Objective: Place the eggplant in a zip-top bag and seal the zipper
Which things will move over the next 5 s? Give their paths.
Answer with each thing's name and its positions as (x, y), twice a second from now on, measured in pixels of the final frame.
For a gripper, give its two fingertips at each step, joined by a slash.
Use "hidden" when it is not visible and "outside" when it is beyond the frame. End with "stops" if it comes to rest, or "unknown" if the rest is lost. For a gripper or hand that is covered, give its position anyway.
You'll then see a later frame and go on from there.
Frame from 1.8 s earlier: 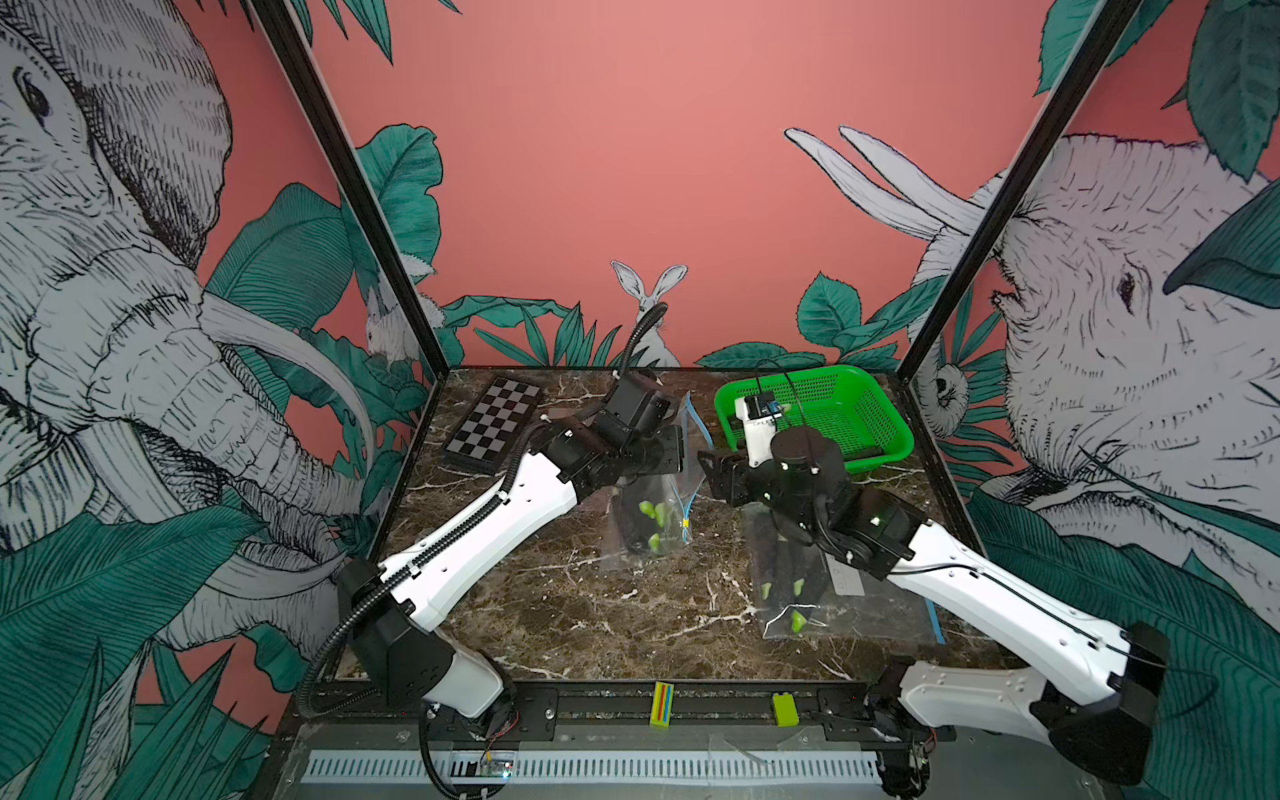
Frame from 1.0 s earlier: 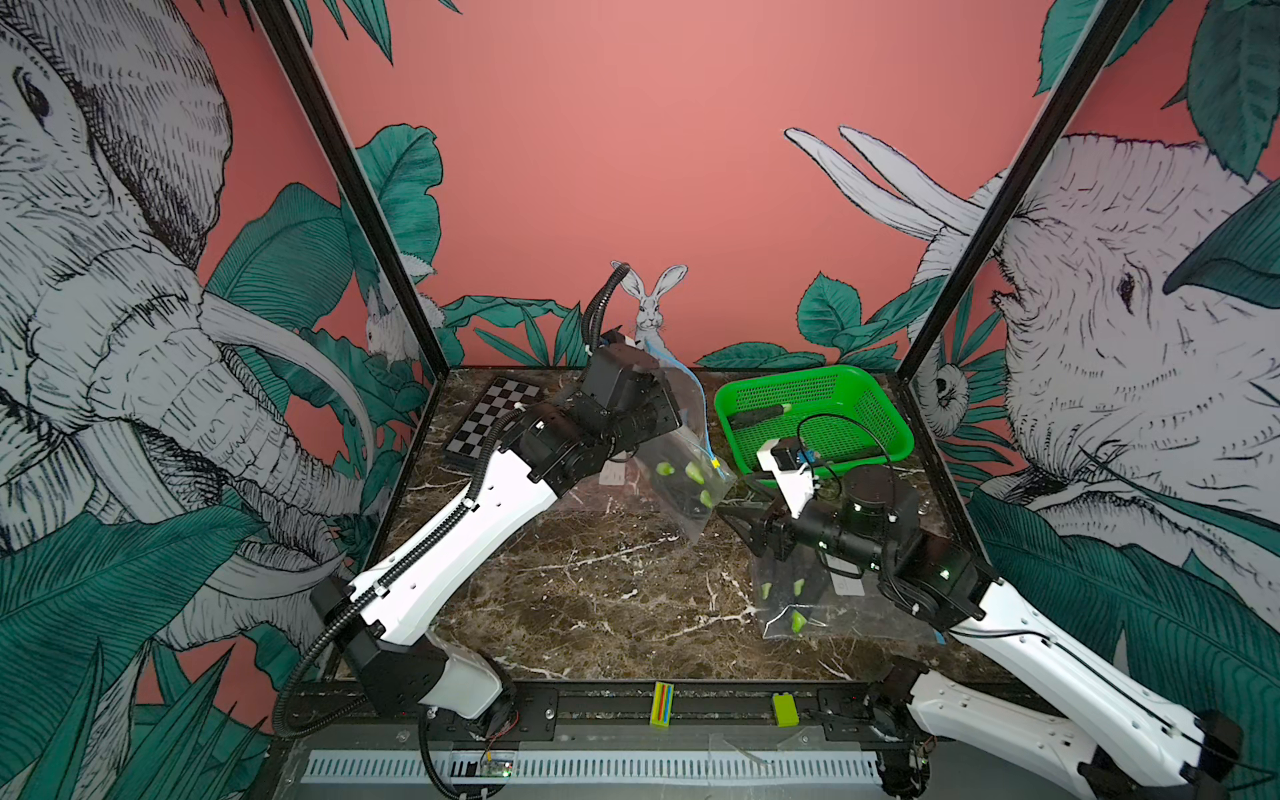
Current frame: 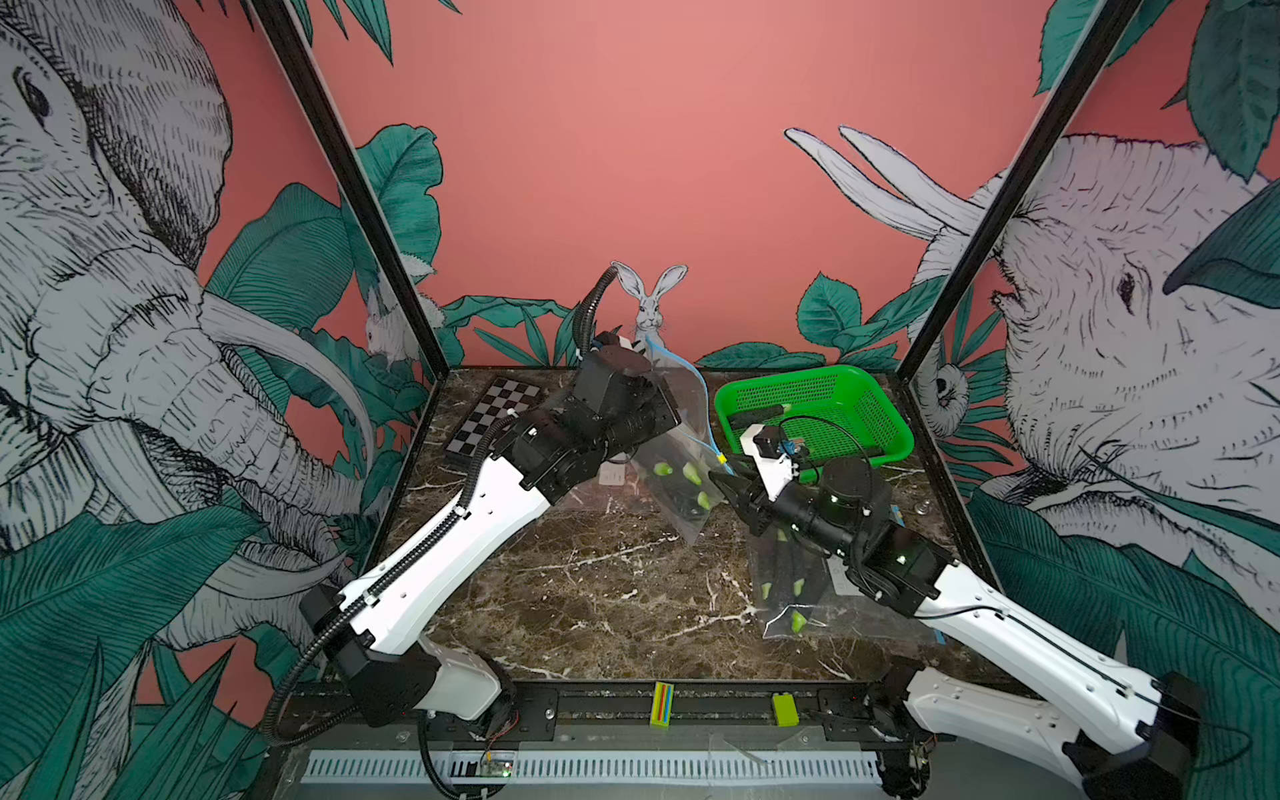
zip-top bag with several eggplants: (672, 448) (672, 452) (699, 480) (718, 507) (706, 511) (711, 529) (715, 535) (718, 538) (698, 527) (697, 526) (711, 531)
robot's left gripper: (672, 401)/(672, 401) (673, 402)/(673, 402) (663, 407)/(677, 400) (651, 389)/(680, 387) (701, 411)/(720, 443) (723, 441)/(732, 472) (728, 453)/(732, 485) (740, 458)/(741, 480) (739, 474)/(739, 477) stops
robot's right gripper: (710, 473)/(723, 460) (716, 463)/(716, 463) (716, 462)/(716, 461) (718, 463)/(718, 463) (735, 478)/(735, 478) (731, 483)/(731, 483) (729, 487)/(729, 487) (729, 488)/(729, 488) (731, 487)/(731, 487) (736, 484)/(736, 484) (743, 482)/(743, 482)

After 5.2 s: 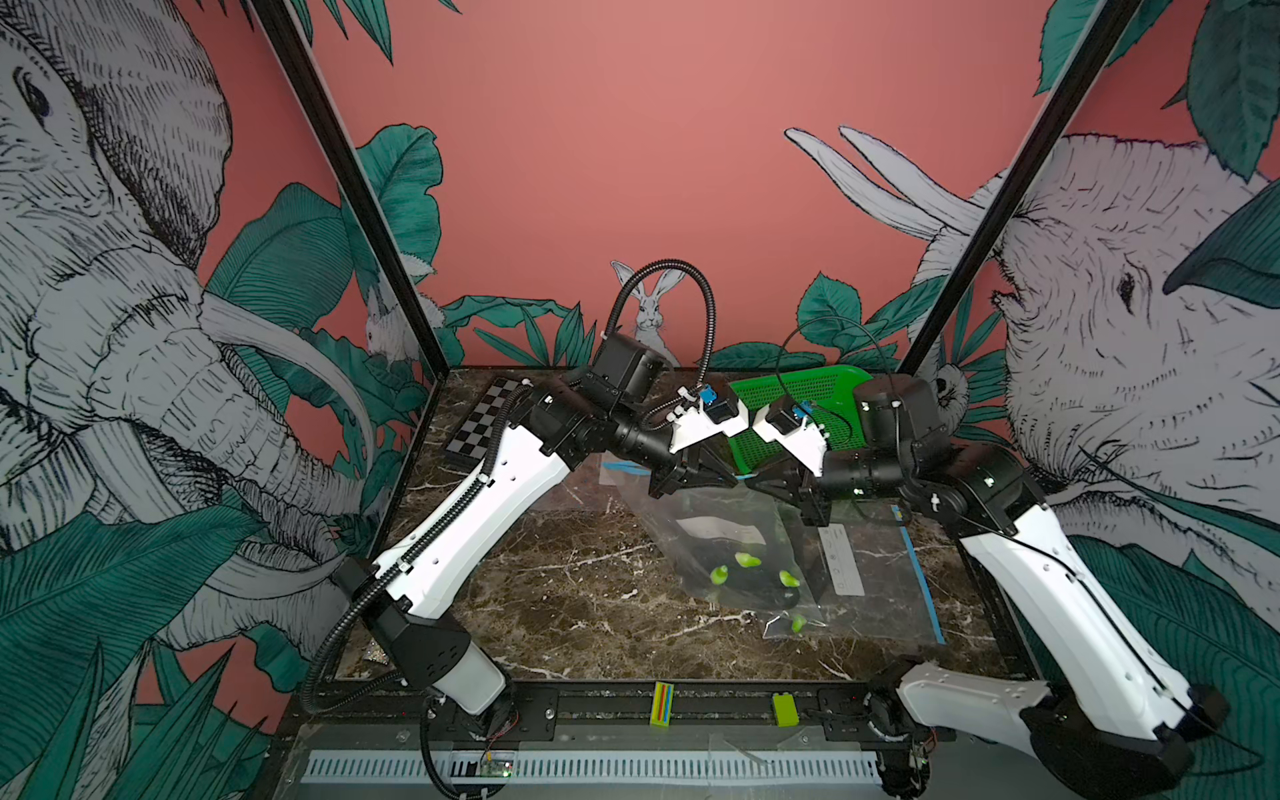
zip-top bag with several eggplants: (716, 532) (708, 534) (704, 534) (702, 532) (697, 526) (699, 520) (711, 516) (723, 512) stops
robot's left gripper: (733, 480)/(733, 483) (728, 480)/(728, 483) (728, 481)/(728, 483) (729, 478)/(729, 480) (731, 475)/(731, 478) (722, 481)/(722, 484) (696, 481)/(696, 484) (676, 478)/(677, 481) (666, 479)/(666, 481) (660, 481)/(661, 483) (653, 483)/(654, 486)
robot's right gripper: (747, 480)/(747, 480) (742, 494)/(748, 473) (735, 479)/(740, 460) (734, 473)/(734, 473) (748, 467)/(748, 467) (766, 461)/(766, 461) (788, 454)/(788, 454) (805, 445)/(805, 445) (814, 441)/(814, 441) (820, 440)/(821, 440) (816, 444)/(827, 429)

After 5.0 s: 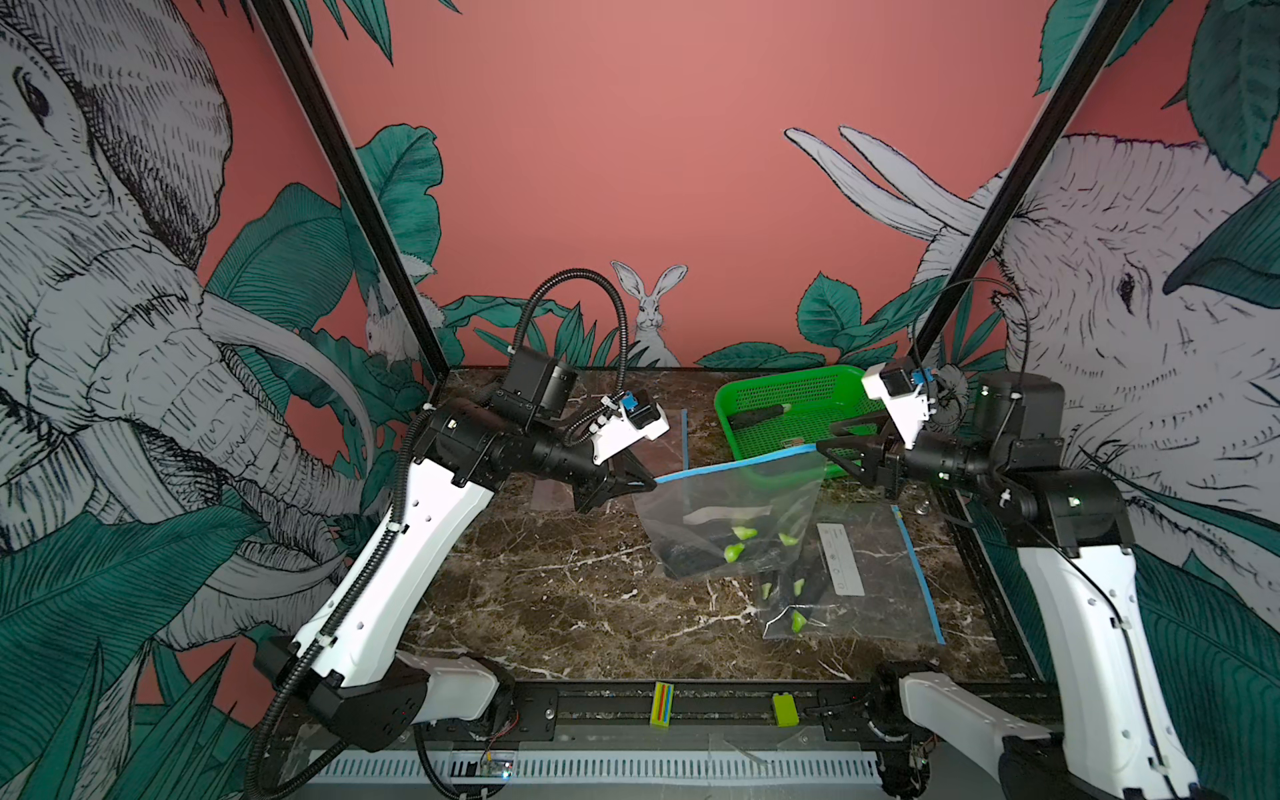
zip-top bag with several eggplants: (732, 512) (720, 516) (716, 517) (711, 511) (703, 505) (676, 515) (658, 532) (686, 562) (700, 572) stops
robot's left gripper: (653, 483)/(654, 486) (661, 475)/(661, 477) (661, 474)/(662, 477) (662, 464)/(664, 471) (542, 386)/(579, 405) (479, 397)/(519, 394) (490, 390)/(525, 387) (503, 399)/(539, 395) (550, 418)/(593, 416) (631, 426)/(677, 432) (665, 433)/(700, 440)
robot's right gripper: (816, 444)/(827, 429) (752, 460)/(763, 426) (729, 475)/(733, 458) (725, 481)/(725, 481) (698, 469)/(698, 469) (620, 460)/(620, 460) (690, 498)/(691, 498) (743, 523)/(747, 523) (762, 469)/(797, 471) (794, 436)/(833, 453) (797, 452)/(829, 471)

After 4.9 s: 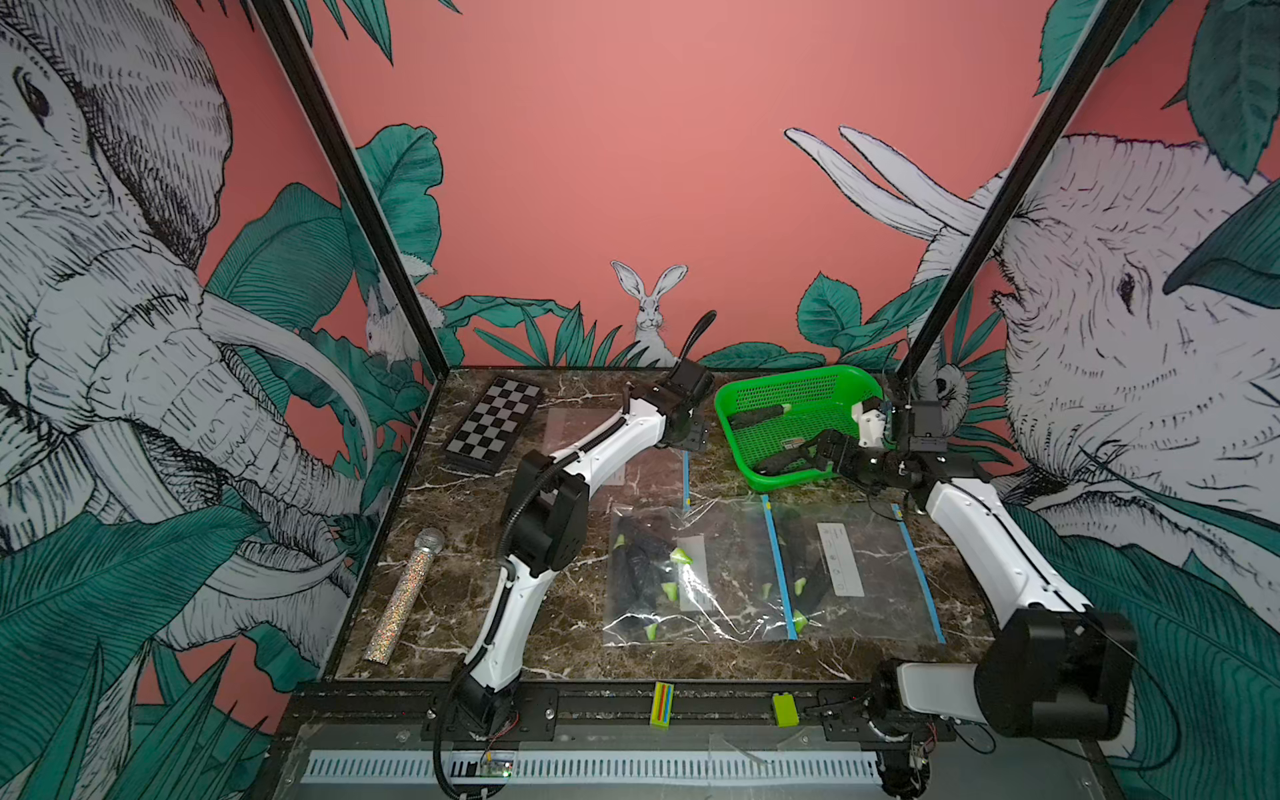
robot's left gripper: (661, 433)/(697, 439) (666, 440)/(698, 448) (665, 450)/(691, 457) (664, 449)/(684, 454) (668, 448)/(683, 452) (675, 449)/(677, 449) (672, 442)/(672, 442) (665, 420)/(665, 420) (659, 428)/(659, 428) (663, 420)/(663, 420) (663, 418)/(663, 418)
robot's right gripper: (800, 449)/(833, 469) (793, 458)/(824, 476) (792, 463)/(822, 480) (791, 464)/(820, 481) (791, 464)/(821, 481) (792, 466)/(822, 482) (791, 467)/(820, 482) (726, 445)/(747, 451) (677, 424)/(694, 430) (666, 430)/(679, 434) (675, 433)/(675, 434)

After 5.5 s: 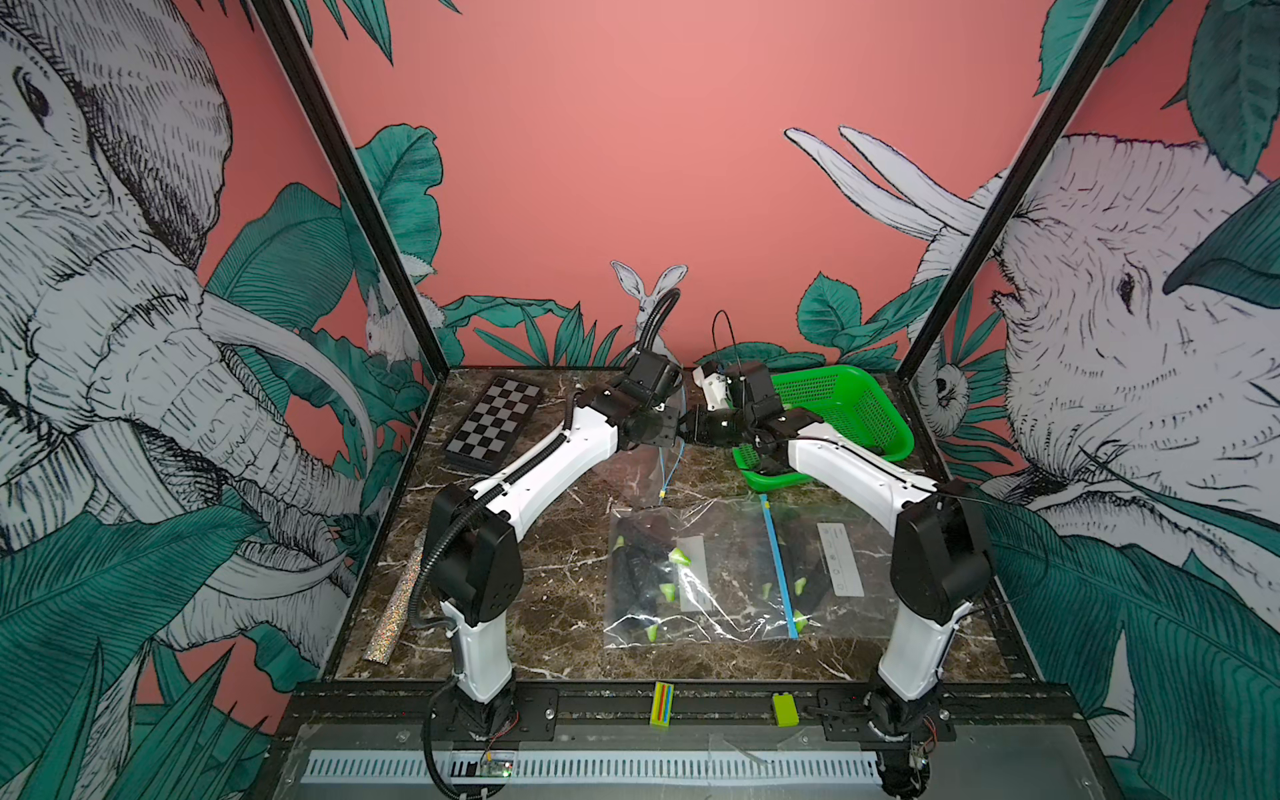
clear pinkish zip-top bag: (636, 446) (635, 443) (628, 434) (613, 421) (578, 423) (574, 428) (590, 435) (598, 438) stops
robot's left gripper: (652, 426)/(664, 428) (651, 421)/(651, 421) (634, 412)/(634, 412) (614, 395)/(615, 395) (569, 385)/(569, 385) (579, 407)/(579, 407) (603, 413)/(603, 413) stops
robot's right gripper: (672, 428)/(672, 428) (675, 432)/(675, 432) (682, 419)/(695, 422) (781, 388)/(807, 404) (783, 411)/(811, 436) (769, 425)/(798, 448) (756, 434)/(785, 454) (754, 432)/(781, 452) (759, 415)/(785, 436) (755, 412)/(774, 434) (750, 406)/(762, 424)

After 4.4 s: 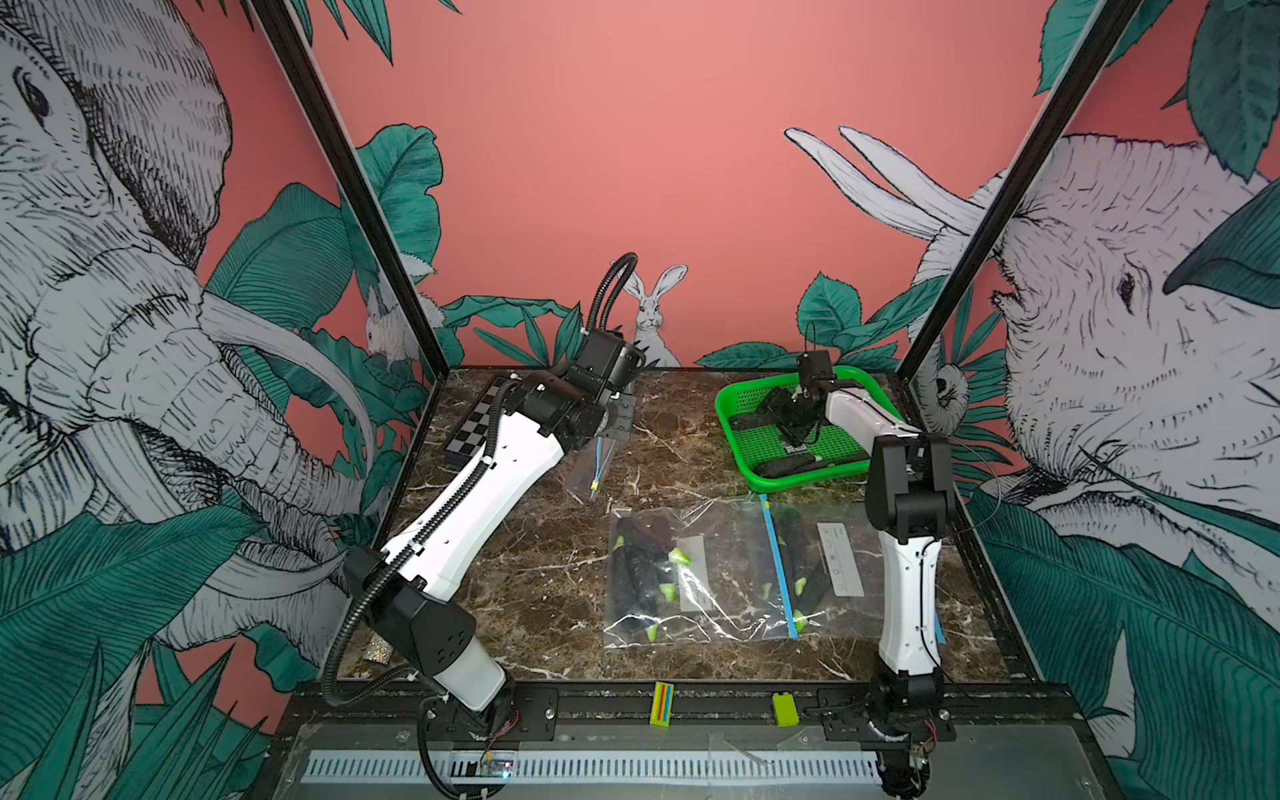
dark eggplant: (758, 418) (758, 418) (761, 418) (771, 408) (774, 382) (711, 359) (662, 355) (651, 376) (648, 400) (642, 417) (632, 429)
robot's right gripper: (756, 411)/(777, 435) (752, 406)/(765, 426) (753, 413)/(758, 422) (770, 403)/(774, 410) (774, 381)/(781, 386) (695, 352)/(702, 355) (642, 363)/(651, 364) (644, 375)/(653, 375) (645, 407)/(655, 406) (641, 408)/(651, 407) (636, 411)/(655, 409)

